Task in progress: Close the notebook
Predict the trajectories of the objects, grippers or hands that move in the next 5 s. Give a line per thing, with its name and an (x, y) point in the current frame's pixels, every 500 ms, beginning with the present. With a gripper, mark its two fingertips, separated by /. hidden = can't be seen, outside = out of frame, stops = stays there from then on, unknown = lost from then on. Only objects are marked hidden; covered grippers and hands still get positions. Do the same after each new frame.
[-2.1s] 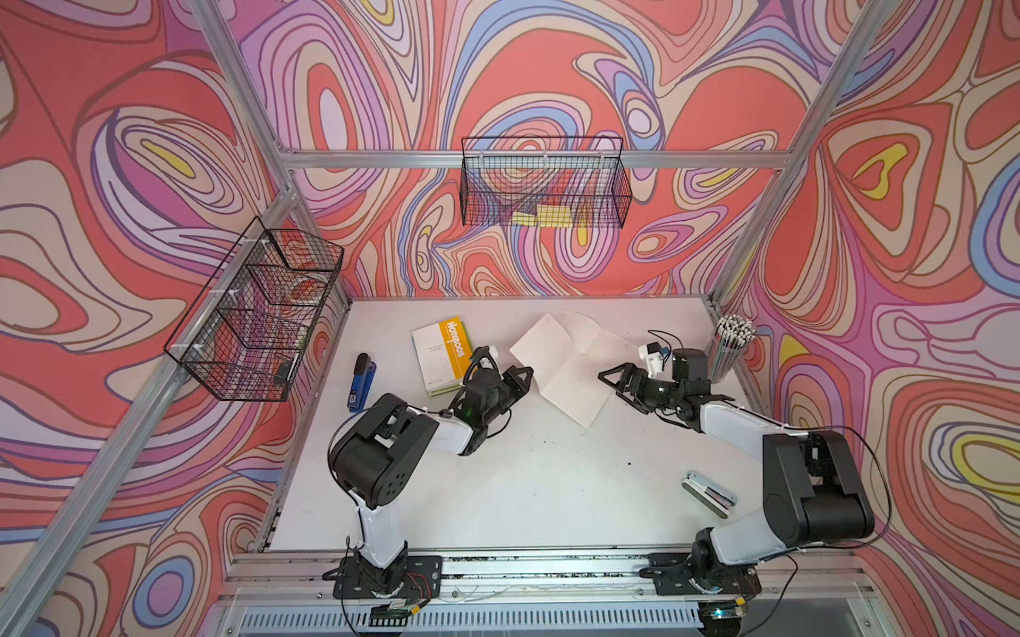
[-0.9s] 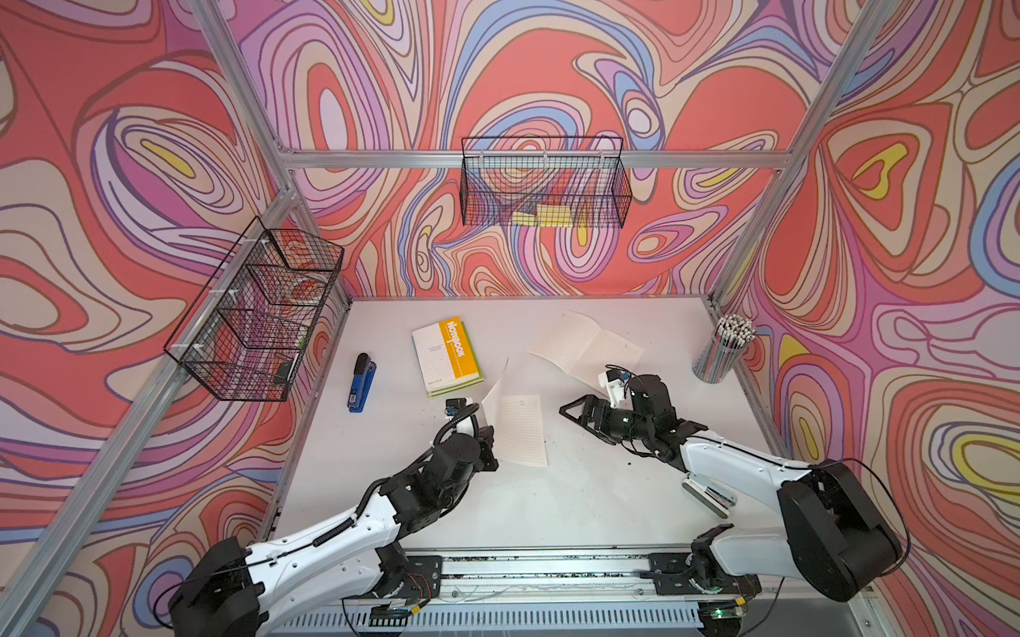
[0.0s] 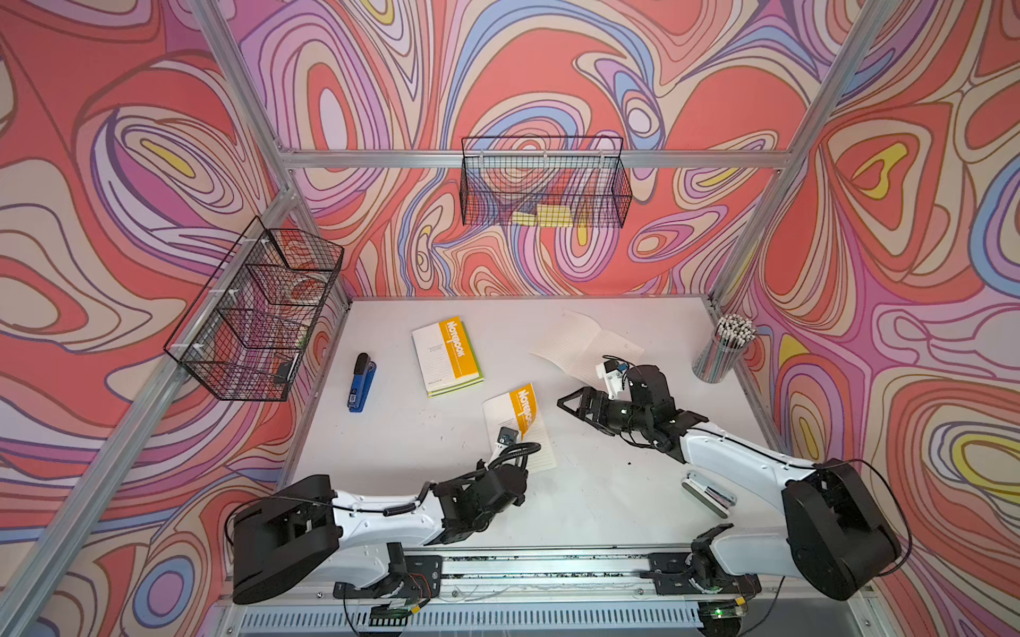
robot's left gripper: (518, 459)/(518, 459) (529, 468)/(530, 468) (535, 474)/(536, 474) (534, 474)/(535, 475) (534, 473)/(535, 474) (530, 473)/(535, 477) (519, 458)/(537, 471) (496, 435)/(515, 438) (499, 448)/(511, 445) stops
robot's right gripper: (558, 403)/(579, 415) (552, 397)/(572, 410) (535, 395)/(554, 407) (527, 402)/(546, 415) (525, 407)/(544, 420) (524, 413)/(544, 426) stops

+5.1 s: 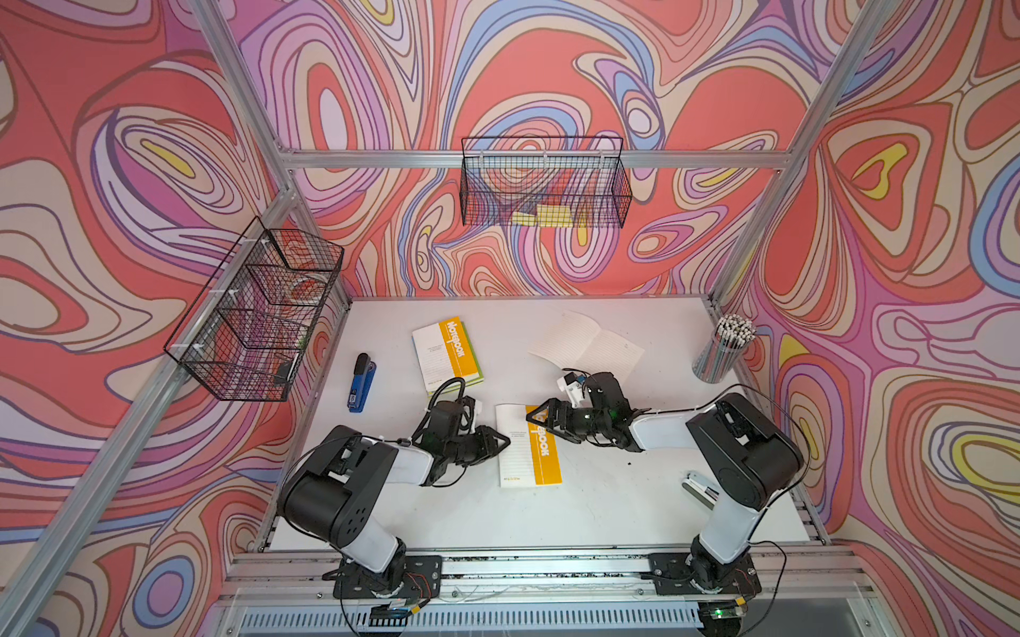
white and orange notebook: (528, 446) (531, 447) (531, 433) (525, 390) (492, 353) (470, 346) (457, 332) (452, 341) (450, 356) stops
robot's left gripper: (503, 446)/(509, 442) (506, 447)/(507, 447) (509, 434)/(510, 434) (507, 388)/(508, 388) (474, 353)/(474, 352) (449, 345)/(450, 344) (439, 333)/(439, 332) (433, 341)/(433, 340) (429, 351)/(430, 350) (426, 357)/(427, 357) (422, 360)/(426, 356)
robot's right gripper: (527, 418)/(547, 430) (527, 418)/(547, 430) (535, 417)/(557, 425) (540, 412)/(565, 418) (550, 405)/(574, 412) (553, 398)/(577, 405) (549, 390)/(572, 399) stops

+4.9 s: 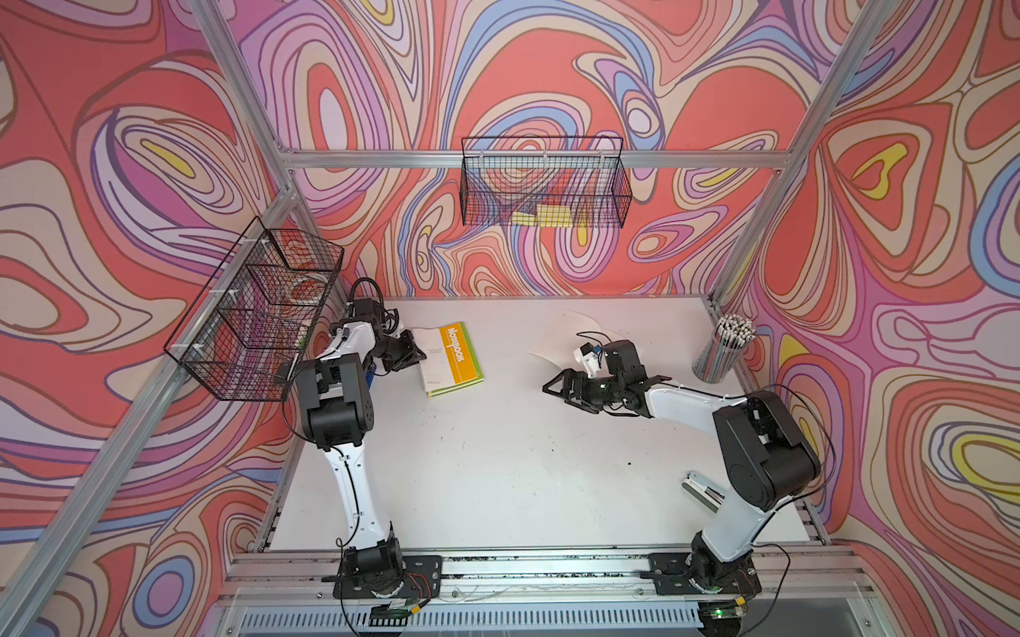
white and orange notebook: (586, 352) (586, 352) (586, 352) (586, 352) (586, 352) (586, 352) (586, 352) (586, 352) (583, 352) (577, 355) (563, 365)
robot's left gripper: (423, 359)/(426, 357) (419, 359)/(426, 354) (403, 342)/(414, 334) (408, 340)/(425, 331) (497, 368)/(512, 359) (527, 367)/(538, 357) (539, 367)/(549, 356) (546, 365)/(555, 355) (551, 362)/(555, 356) (548, 359)/(548, 359) (536, 371)/(536, 371)
robot's right gripper: (544, 388)/(565, 400) (544, 388)/(565, 400) (545, 389)/(566, 401) (555, 381)/(575, 392) (600, 367)/(618, 383) (606, 364)/(624, 384) (604, 361)/(620, 380) (603, 360)/(620, 380) (603, 361)/(619, 381) (604, 372)/(621, 392) (610, 372)/(627, 391)

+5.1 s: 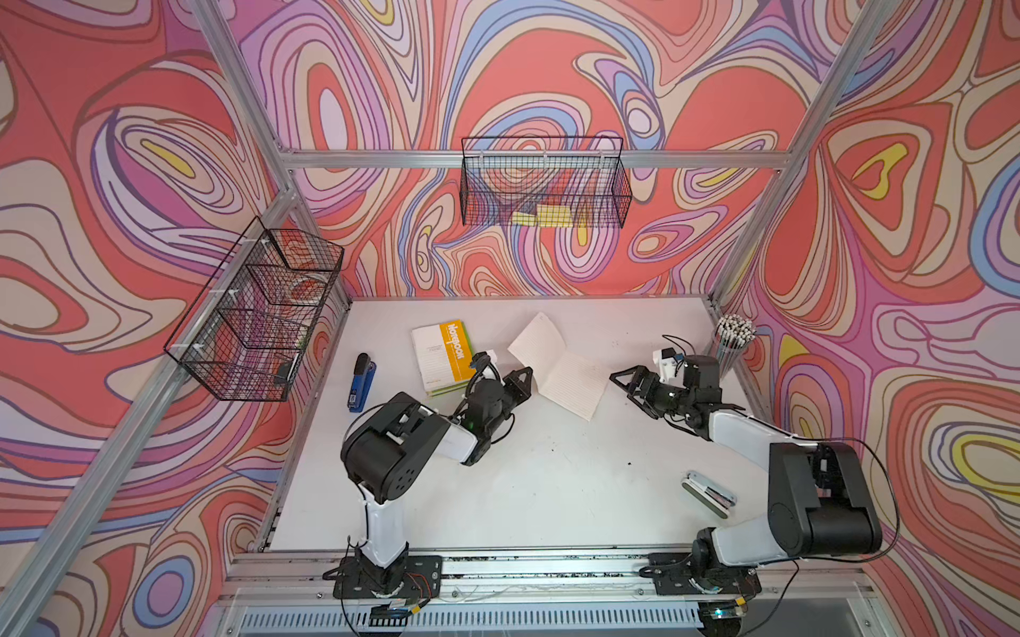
white and orange notebook: (559, 368) (537, 385) (542, 404) (543, 401) (543, 410) (543, 419) stops
robot's left gripper: (531, 370)/(532, 370) (518, 387)/(518, 387) (518, 407)/(518, 408) (544, 425)/(545, 425) (547, 442)/(547, 443) (547, 452)/(548, 453) (548, 454)/(548, 455) (550, 446)/(564, 465) (519, 411)/(539, 425) (502, 411)/(521, 410) (498, 417)/(511, 410)
robot's right gripper: (611, 377)/(627, 395) (607, 394)/(623, 413) (605, 394)/(621, 413) (603, 383)/(618, 401) (585, 378)/(599, 395) (557, 389)/(573, 406) (546, 395)/(563, 412) (546, 399)/(562, 415) (546, 400)/(563, 416) stops

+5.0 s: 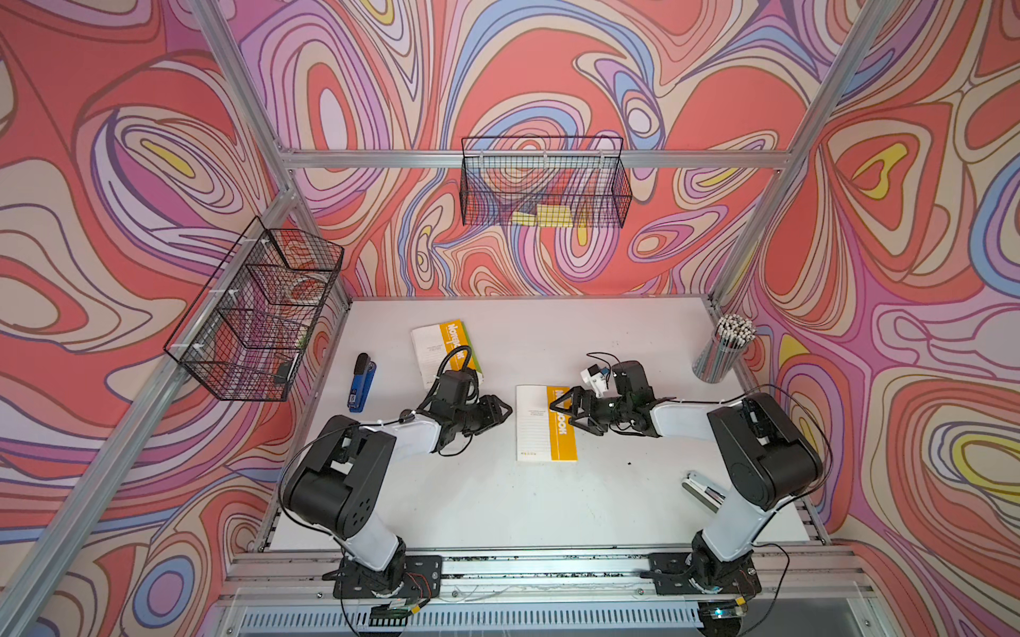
white and orange notebook: (545, 424) (545, 424) (545, 424) (546, 423) (535, 411) (506, 383) (478, 354) (459, 340) (454, 345) stops
robot's left gripper: (498, 417)/(511, 410) (510, 417)/(518, 411) (520, 417)/(525, 413) (527, 413)/(527, 413) (527, 399)/(528, 398) (493, 352)/(493, 352) (445, 332)/(445, 332) (436, 324)/(437, 323) (432, 339)/(432, 339) (429, 344)/(430, 343) (427, 348)/(428, 348)
robot's right gripper: (551, 407)/(568, 422) (551, 408)/(569, 423) (551, 409)/(569, 424) (551, 409)/(569, 424) (553, 398)/(571, 411) (555, 382)/(574, 393) (552, 383)/(571, 395) (546, 379)/(565, 391) stops

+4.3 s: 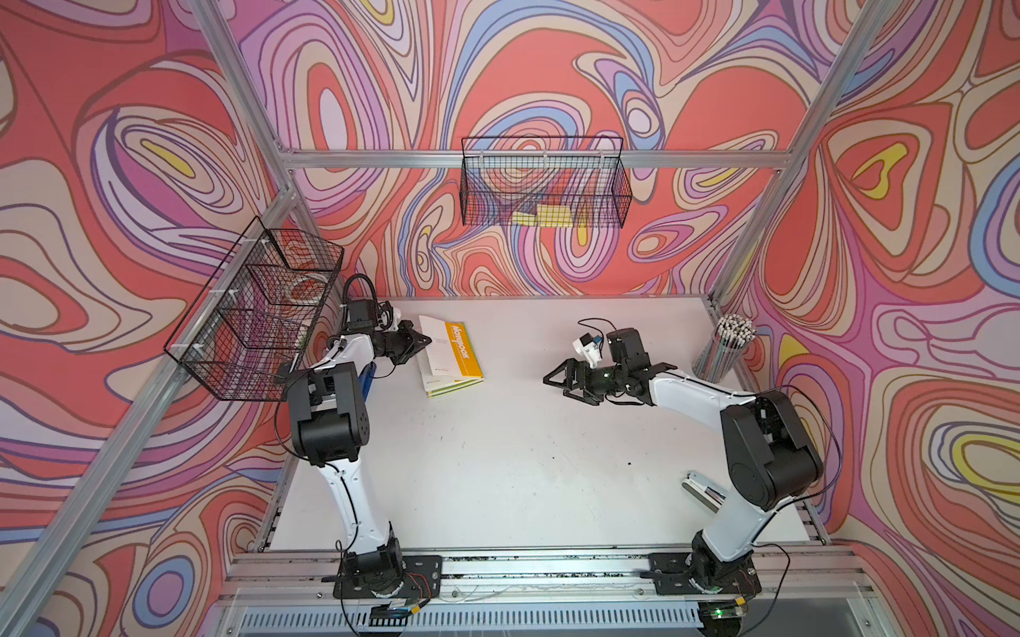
robot's left gripper: (430, 341)/(431, 340) (428, 348)/(428, 347) (427, 348)/(428, 347) (425, 347)/(426, 347) (424, 351)/(425, 350) (421, 355)/(426, 350) (415, 355)/(425, 347) (392, 341)/(419, 322) (366, 348)/(404, 331) (373, 420)/(409, 399) (372, 421)/(410, 405)
robot's right gripper: (544, 380)/(563, 393) (543, 380)/(562, 392) (542, 383)/(561, 396) (542, 382)/(560, 395) (542, 382)/(560, 395) (542, 381)/(560, 395) (542, 381)/(560, 395) (544, 375)/(562, 388) (567, 389)/(588, 398) (628, 403)/(664, 411) (651, 393)/(695, 401)

